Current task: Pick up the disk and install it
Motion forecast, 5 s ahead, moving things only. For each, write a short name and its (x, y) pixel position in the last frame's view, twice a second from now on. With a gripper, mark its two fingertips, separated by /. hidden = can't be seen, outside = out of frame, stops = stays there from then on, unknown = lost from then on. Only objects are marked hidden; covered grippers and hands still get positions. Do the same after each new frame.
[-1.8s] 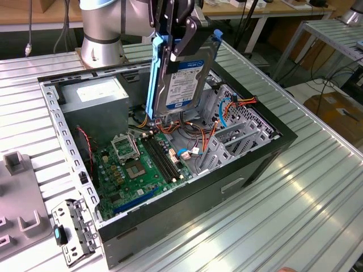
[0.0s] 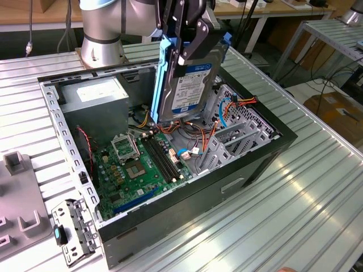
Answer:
hard disk in blue caddy: (188, 79) (192, 78) (195, 78) (199, 77) (201, 77) (201, 77) (204, 79) (208, 81) (212, 83) (218, 86) (224, 90)
gripper: (171, 66)/(180, 76) (176, 65)/(185, 75) (183, 64)/(192, 74) (185, 63)/(194, 73) (185, 63)/(194, 73) (185, 63)/(194, 73) (188, 66)/(197, 76) (191, 70)/(201, 80) (198, 70)/(207, 80) (204, 74)/(213, 85) (210, 79)/(219, 90)

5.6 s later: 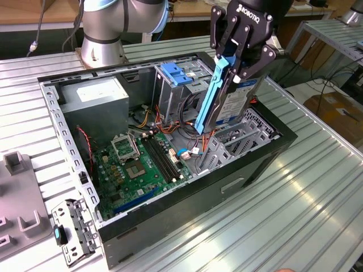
hard disk in blue caddy: (232, 94) (237, 99) (246, 99) (248, 100) (250, 101) (250, 102) (249, 103) stops
gripper: (221, 81)/(231, 91) (226, 86)/(236, 96) (234, 85)/(244, 95) (240, 84)/(250, 94) (240, 86)/(250, 96) (240, 88)/(250, 98) (240, 90)/(250, 100) stops

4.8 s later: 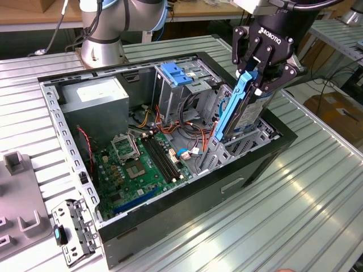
hard disk in blue caddy: (248, 106) (249, 105) (250, 104) (250, 103) (249, 103) (249, 103) (248, 106) (247, 108) (246, 110) (244, 113) (241, 118)
gripper: (239, 92)/(249, 102) (241, 90)/(251, 99) (243, 87)/(253, 97) (243, 87)/(253, 97) (242, 88)/(252, 97) (242, 88)/(252, 97) (241, 90)/(251, 99) (240, 93)/(250, 102) (239, 96)/(249, 105) (238, 98)/(248, 107) (236, 103)/(246, 112)

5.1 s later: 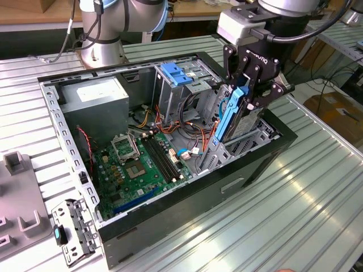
hard disk in blue caddy: (240, 118) (239, 122) (236, 126) (234, 129) (232, 133) (232, 133) (230, 138) (226, 149) stops
gripper: (235, 103)/(245, 113) (233, 107)/(243, 116) (231, 112)/(240, 121) (230, 115)/(238, 124) (228, 119)/(237, 128) (228, 119)/(237, 128) (227, 118)/(238, 129) (226, 119)/(237, 130) (229, 124)/(234, 128) (232, 125)/(232, 125) (232, 125)/(232, 125)

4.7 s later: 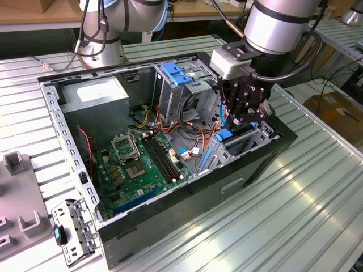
gripper: (232, 125)/(232, 125) (232, 125)/(232, 125) (233, 125)/(233, 125) (234, 124)/(235, 124) (239, 122)/(239, 122) (245, 120)/(245, 120) (246, 119)/(246, 119) (247, 116)/(247, 116) (248, 115)/(248, 115) (252, 114)/(252, 114) (252, 113)/(252, 113)

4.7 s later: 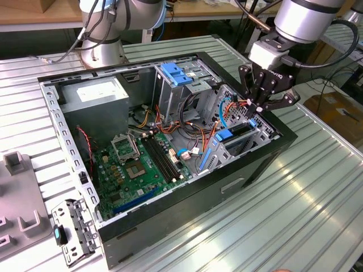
gripper: (252, 113)/(252, 114) (253, 113)/(253, 113) (253, 112)/(253, 112) (254, 111)/(254, 111) (254, 111)/(254, 111) (255, 110)/(255, 110) (257, 107)/(257, 107) (259, 104)/(259, 104) stops

